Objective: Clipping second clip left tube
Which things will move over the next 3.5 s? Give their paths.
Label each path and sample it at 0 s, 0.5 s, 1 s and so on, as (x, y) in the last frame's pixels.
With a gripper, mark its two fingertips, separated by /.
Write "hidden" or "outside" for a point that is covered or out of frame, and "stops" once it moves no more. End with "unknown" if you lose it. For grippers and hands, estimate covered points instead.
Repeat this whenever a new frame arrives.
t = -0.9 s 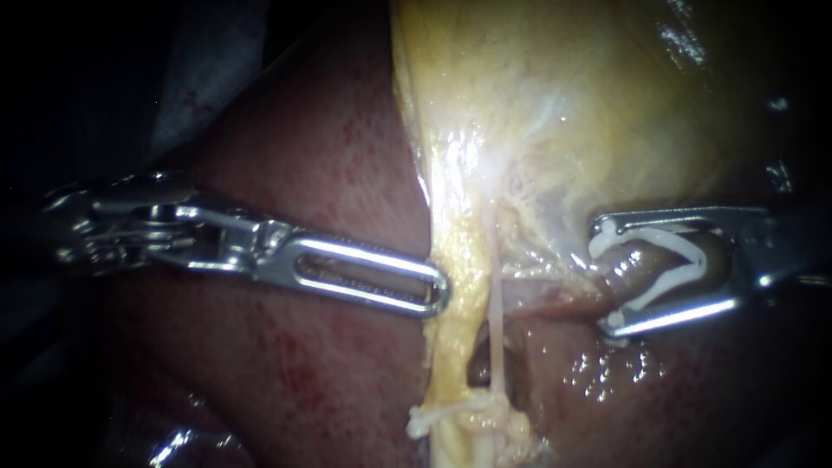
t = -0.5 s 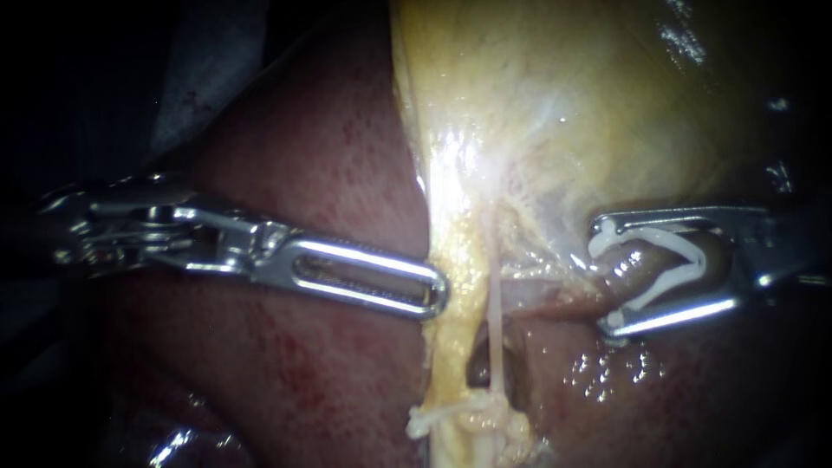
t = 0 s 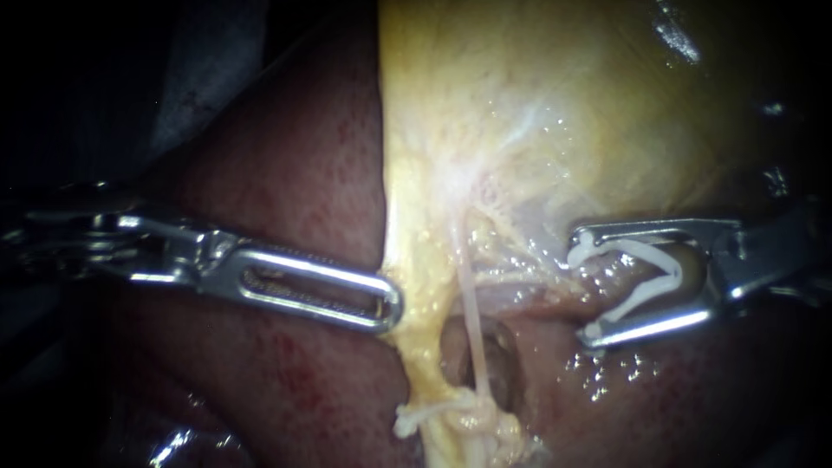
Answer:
white surgical clip: (624, 285) (567, 316) (507, 352) (447, 389) (424, 409) (419, 406) stops
right gripper: (572, 233)/(580, 343) (516, 265)/(524, 377) (462, 309)/(467, 411) (408, 354)/(410, 445) (382, 381)/(390, 461) (374, 377)/(383, 454) (368, 402)/(374, 421) (369, 398)/(376, 419)

